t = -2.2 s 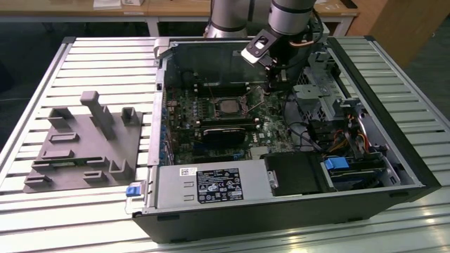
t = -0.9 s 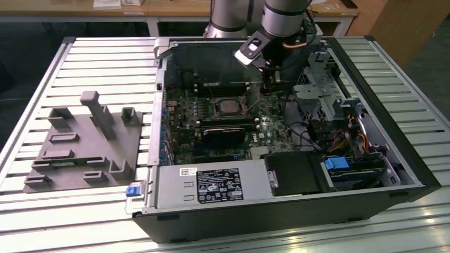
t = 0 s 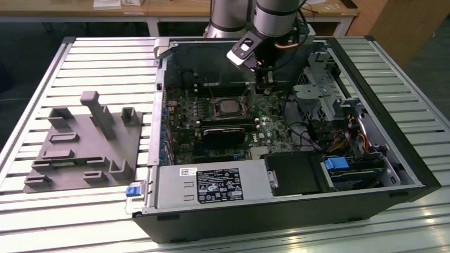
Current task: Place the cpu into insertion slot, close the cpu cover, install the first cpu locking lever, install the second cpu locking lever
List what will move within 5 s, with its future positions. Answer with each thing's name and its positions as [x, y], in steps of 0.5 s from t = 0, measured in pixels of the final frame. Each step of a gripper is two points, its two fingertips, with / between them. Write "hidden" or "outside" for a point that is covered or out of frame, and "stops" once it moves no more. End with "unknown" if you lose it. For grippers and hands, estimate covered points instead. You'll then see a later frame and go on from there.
first metal CPU locking lever: [250, 103] [249, 102] [246, 101] [244, 102] [241, 103] [239, 104] [238, 105] [236, 107] [234, 109] stops
gripper: [258, 96]/[258, 96] [254, 96]/[254, 96] [249, 97]/[249, 97] [244, 97]/[244, 97] [240, 99]/[240, 99] [235, 101]/[235, 101] [233, 103]/[233, 103] [231, 105]/[231, 105] [227, 106]/[227, 105] [224, 106]/[224, 106] [223, 108]/[223, 108]

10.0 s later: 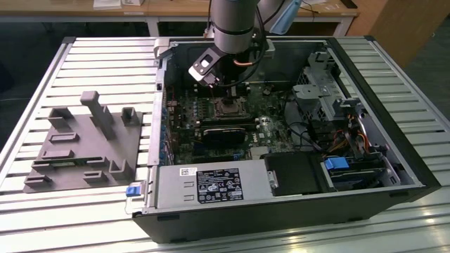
gripper: [228, 107]/[228, 106] [228, 107]/[228, 106] [228, 106]/[228, 106] [229, 103]/[229, 103] [229, 98]/[229, 98] [230, 92]/[230, 92] [230, 88]/[230, 88] stops

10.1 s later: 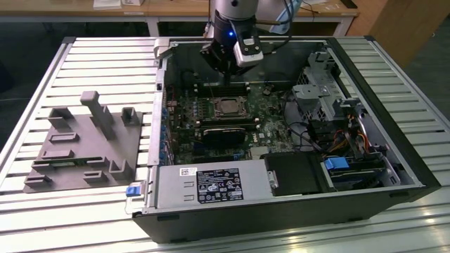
gripper: [227, 89]/[226, 89] [226, 89]/[226, 89] [227, 88]/[227, 88] [226, 89]/[226, 89] [226, 89]/[225, 89] [222, 90]/[222, 90] [218, 90]/[218, 90] [216, 90]/[216, 90] [214, 91]/[214, 91] [210, 91]/[210, 91] [208, 90]/[208, 90]

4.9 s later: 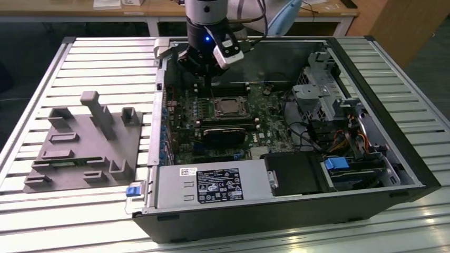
second metal CPU locking lever: [211, 92] [211, 92] [211, 92] [212, 91] [213, 91] [214, 91] [221, 92] stops
gripper: [209, 90]/[208, 90] [207, 90]/[206, 90] [205, 89]/[205, 89] [204, 88]/[204, 88] [205, 86]/[205, 86] [210, 86]/[209, 86] [219, 86]/[219, 86] [221, 86]/[221, 86] [222, 87]/[221, 87] stops

